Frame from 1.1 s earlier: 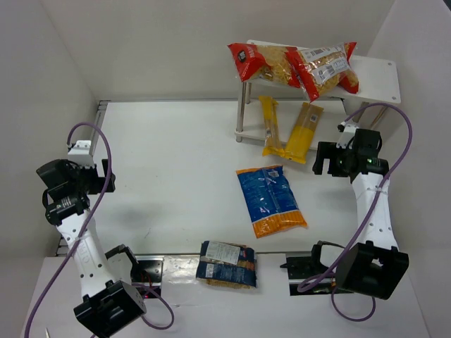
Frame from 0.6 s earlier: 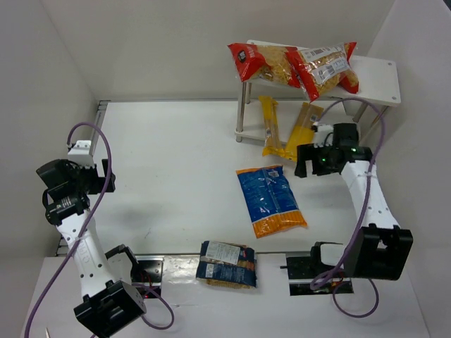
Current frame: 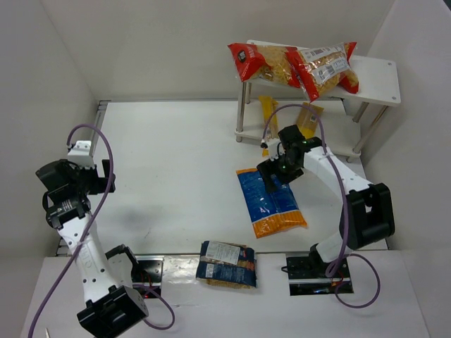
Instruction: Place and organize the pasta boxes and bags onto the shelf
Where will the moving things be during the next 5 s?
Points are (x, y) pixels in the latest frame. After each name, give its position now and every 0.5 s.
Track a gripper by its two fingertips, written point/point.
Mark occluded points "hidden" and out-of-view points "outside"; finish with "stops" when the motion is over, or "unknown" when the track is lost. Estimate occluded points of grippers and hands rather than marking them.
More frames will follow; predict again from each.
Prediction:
blue and orange pasta bag: (271, 201) (271, 201) (270, 201) (258, 202) (258, 185) (269, 159) (294, 146) (319, 137) (335, 133) (338, 133) (339, 134)
robot's left gripper: (86, 175)/(114, 175) (85, 174)/(113, 174) (86, 174)/(114, 174) (86, 174)/(114, 174) (86, 174)/(114, 175) (82, 176)/(110, 175) (81, 177)/(109, 176) (80, 177)/(108, 176) stops
robot's right gripper: (267, 193)/(284, 183) (266, 201)/(283, 186) (266, 202)/(275, 192) (256, 204)/(258, 201) (260, 180)/(261, 176) (269, 157)/(272, 154) (299, 139)/(302, 136) (318, 135)/(320, 133) (334, 131)/(336, 129) (337, 130)/(339, 128) (338, 132)/(340, 130)

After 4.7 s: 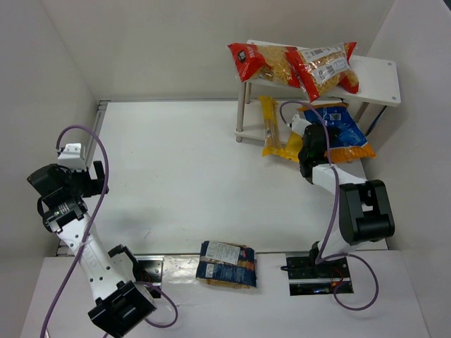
robot's right gripper: (337, 131)/(339, 128) (339, 134)/(341, 132) (332, 130)/(334, 128) (332, 127)/(334, 126) (341, 129)/(343, 128) (343, 127)/(345, 126) (344, 122)/(346, 121) (342, 122)/(353, 116) (316, 134)/(330, 124) (277, 163)/(294, 144) (289, 172)/(309, 159)

